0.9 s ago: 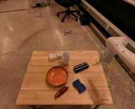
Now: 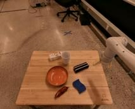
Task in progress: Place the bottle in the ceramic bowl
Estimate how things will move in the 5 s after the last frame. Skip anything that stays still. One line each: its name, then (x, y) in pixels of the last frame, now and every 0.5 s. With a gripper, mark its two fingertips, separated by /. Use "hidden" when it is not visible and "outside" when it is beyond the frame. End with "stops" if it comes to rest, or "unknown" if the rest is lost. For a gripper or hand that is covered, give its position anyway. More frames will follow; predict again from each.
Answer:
robot's right gripper: (106, 67)/(92, 65) (106, 67)/(92, 65) (106, 67)/(92, 65) (101, 61)/(88, 61) (91, 53)/(80, 55) (81, 46)/(71, 51) (72, 46)/(64, 54) (71, 47)/(64, 55) (71, 46)/(64, 54) (67, 44)/(61, 52) (60, 43)/(56, 52)

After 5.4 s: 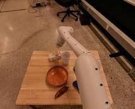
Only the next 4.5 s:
small bottle with white label: (56, 56) (56, 56) (56, 56) (55, 56) (55, 56) (51, 54) (48, 57) (51, 61) (55, 65) (55, 68)
robot's right gripper: (57, 46)/(54, 55) (55, 49)/(52, 57) (55, 51)/(52, 60) (54, 54)/(52, 58) (51, 55)/(51, 56) (46, 54)/(46, 54) (44, 56)/(44, 57) (47, 60)/(47, 61) (51, 62)/(50, 69) (51, 61)/(50, 72)

